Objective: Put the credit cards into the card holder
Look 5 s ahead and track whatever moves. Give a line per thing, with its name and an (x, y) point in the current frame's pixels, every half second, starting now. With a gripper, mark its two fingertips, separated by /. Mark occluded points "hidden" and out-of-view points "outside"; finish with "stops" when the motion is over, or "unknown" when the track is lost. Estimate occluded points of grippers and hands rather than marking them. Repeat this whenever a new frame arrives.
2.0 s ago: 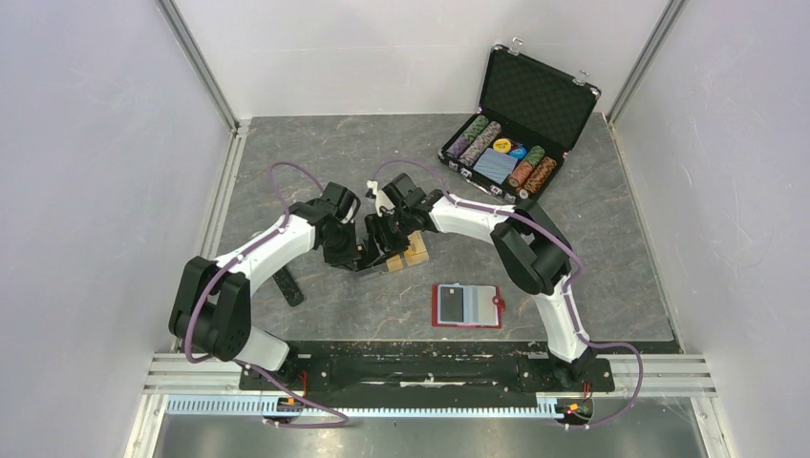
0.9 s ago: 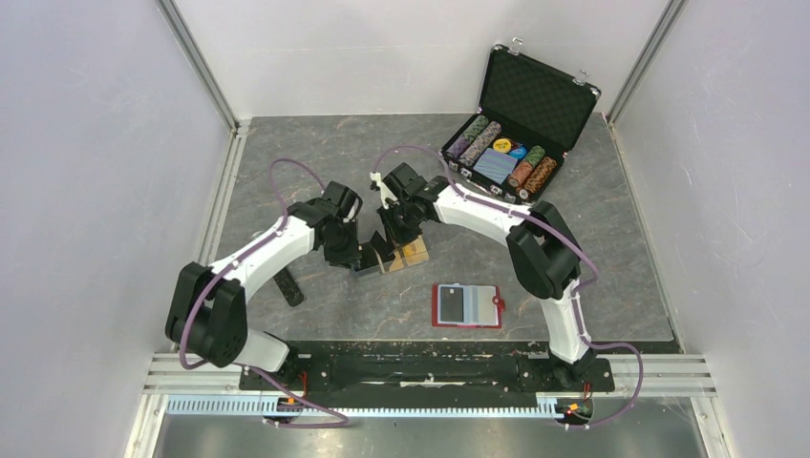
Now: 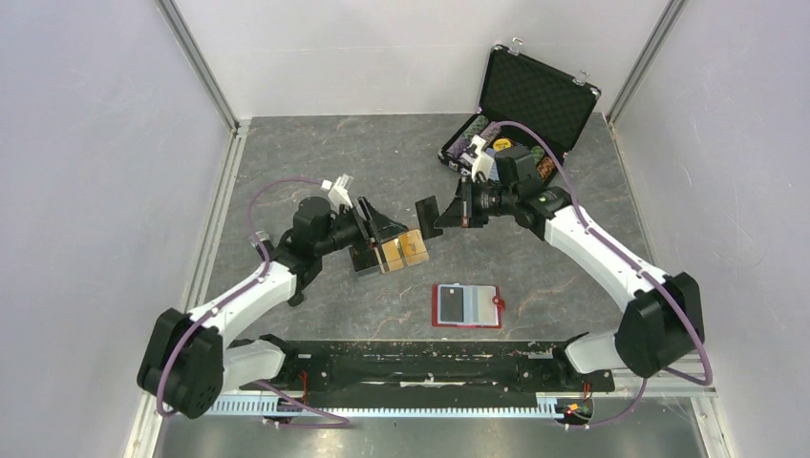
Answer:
black credit card: (429, 218) (422, 223) (430, 232) (437, 236) (443, 244) (450, 259) (457, 274) (453, 287) (446, 301) (451, 301) (455, 300)
robot's left gripper: (397, 233)/(406, 227) (420, 228)/(421, 226) (428, 230)/(428, 230) (439, 240)/(439, 240) (438, 241)/(439, 239) (439, 241)/(439, 241) (453, 275)/(453, 275) (448, 301)/(448, 301) (442, 308)/(442, 308) (448, 305)/(448, 305) (453, 303)/(453, 303)
robot's right gripper: (436, 224)/(436, 224) (431, 230)/(431, 230) (433, 235)/(440, 237) (448, 244)/(448, 244) (451, 241)/(451, 241) (453, 246)/(456, 247) (483, 271)/(508, 271) (485, 309)/(500, 312) (480, 314)/(489, 317) stops

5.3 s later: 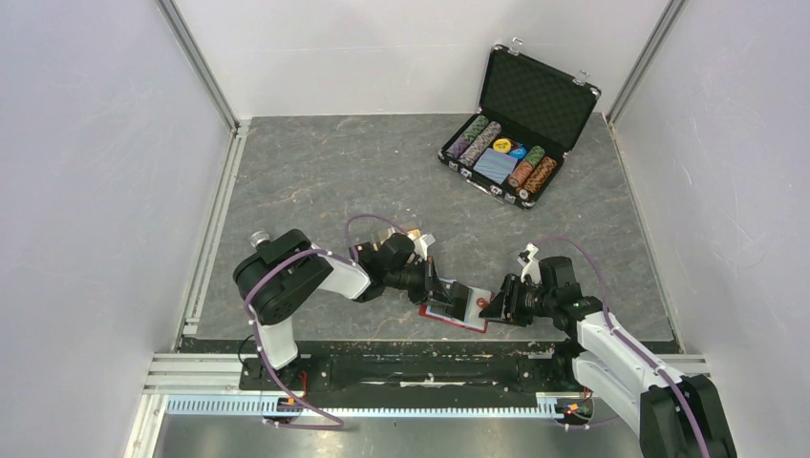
robot's right gripper: (479, 315)/(488, 318) (479, 315)/(488, 318) (479, 315)/(487, 318) (480, 316)/(486, 318) (484, 321)/(484, 321) (483, 321)/(485, 321) (485, 300)/(485, 300) (479, 317)/(479, 317) stops

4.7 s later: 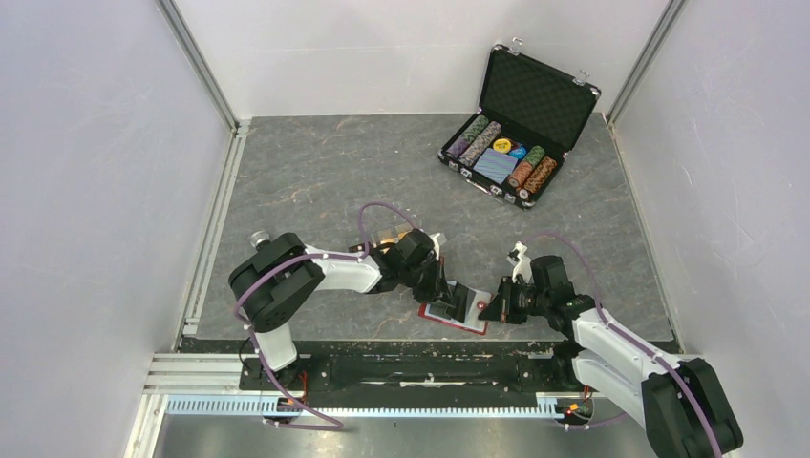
black credit card: (458, 302) (455, 301) (453, 300) (442, 289) (440, 285) (446, 287) (446, 293) (443, 281) (451, 273) stops
red card holder: (456, 306) (456, 306) (455, 305) (448, 295) (447, 292) (452, 293) stops
robot's left gripper: (454, 305)/(454, 305) (451, 302)/(451, 302) (450, 300)/(450, 300) (440, 292)/(440, 292) (441, 286)/(441, 286) (448, 290)/(448, 290) (444, 295)/(444, 295) (441, 283)/(441, 283) (449, 273)/(449, 273) (454, 274)/(454, 274) (455, 277)/(455, 277)

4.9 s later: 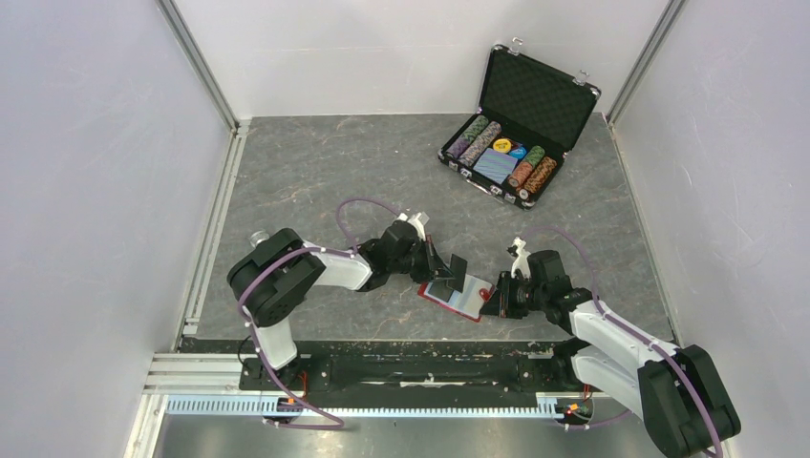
black credit card: (457, 275) (455, 275) (454, 276) (451, 281) (453, 287) (448, 291) (444, 293) (454, 292) (461, 289) stops
robot's left gripper: (455, 276)/(455, 276) (457, 279)/(457, 279) (450, 282)/(450, 282) (449, 285)/(449, 285) (454, 293)/(454, 293) (449, 298)/(449, 298) (445, 300)/(445, 300) (460, 295)/(460, 295) (463, 293)/(463, 293) stops
robot's right gripper: (480, 311)/(482, 311) (480, 313)/(482, 313) (480, 313)/(482, 313) (480, 313)/(481, 313) (480, 313)/(481, 313) (480, 313)/(481, 313) (480, 313)/(480, 313) (483, 308)/(485, 308) (481, 291)/(486, 291) (486, 287)/(491, 287) (486, 286)/(492, 286)

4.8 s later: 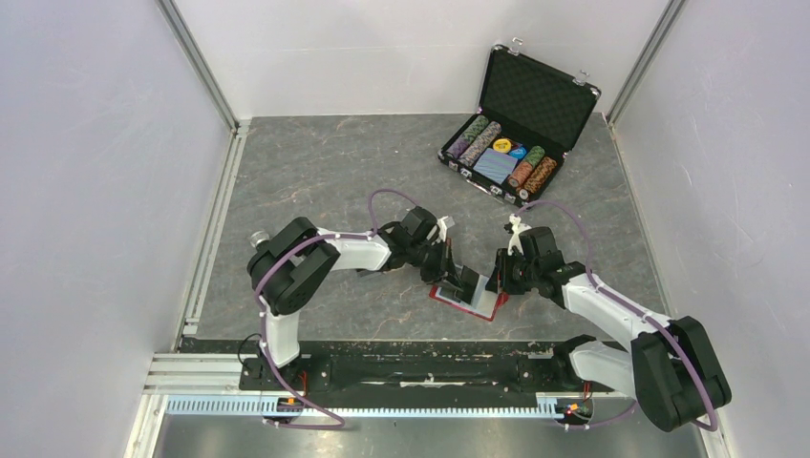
black credit card: (466, 285) (468, 289) (471, 294) (472, 297) (473, 299) (476, 306) (477, 311) (479, 317) (481, 320) (481, 320) (488, 323)
red card holder: (467, 292) (469, 297) (471, 302) (472, 304) (472, 304) (469, 308) (465, 308) (464, 311) (464, 315) (464, 315) (473, 317)
robot's left gripper: (463, 289)/(463, 289) (461, 292)/(461, 292) (465, 297)/(465, 297) (467, 302)/(467, 302) (469, 304)/(469, 304) (468, 313)/(478, 315) (460, 307)/(474, 313) (470, 320)/(483, 326) (453, 305)/(474, 316) (425, 304)/(446, 307) (440, 304)/(455, 305)
robot's right gripper: (487, 286)/(492, 286) (485, 285)/(493, 285) (489, 287)/(499, 287) (499, 298)/(507, 297) (501, 310)/(508, 310) (498, 310)/(504, 310) (497, 310)/(502, 310) (495, 310)/(500, 310) (493, 310)/(501, 310) (482, 304)/(486, 304) (481, 316)/(483, 316)

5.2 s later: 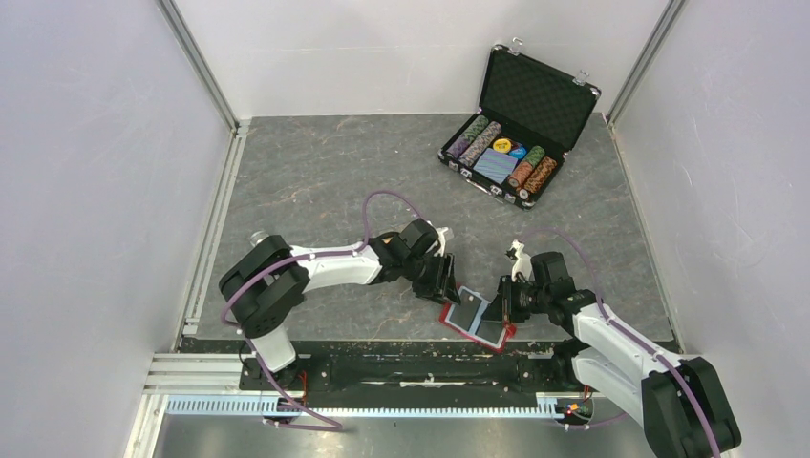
black credit card: (492, 325) (499, 330) (509, 330) (513, 333) (512, 333) (512, 333) (508, 331) (490, 317) (468, 305) (461, 311) hidden
red card holder: (477, 319) (482, 323) (491, 321) (497, 323) (498, 323) (501, 324) (497, 322) (480, 309) (461, 303) (460, 310) (448, 305)
robot's left gripper: (447, 302)/(460, 303) (467, 311)/(478, 313) (449, 312)/(465, 314) (462, 308)/(476, 309) (472, 311)/(484, 312) (485, 310)/(492, 311) (482, 311)/(489, 312) (463, 295)/(469, 296) (438, 281)/(444, 283) (454, 293)/(465, 300) (446, 289)/(465, 299)
robot's right gripper: (482, 316)/(483, 316) (483, 317)/(484, 317) (493, 317)/(494, 317) (500, 320)/(500, 320) (499, 320)/(499, 320) (499, 320)/(499, 320) (492, 318)/(492, 318) (478, 301)/(478, 301) (476, 296)/(476, 296) (480, 309)/(480, 309) (479, 309)/(479, 309)

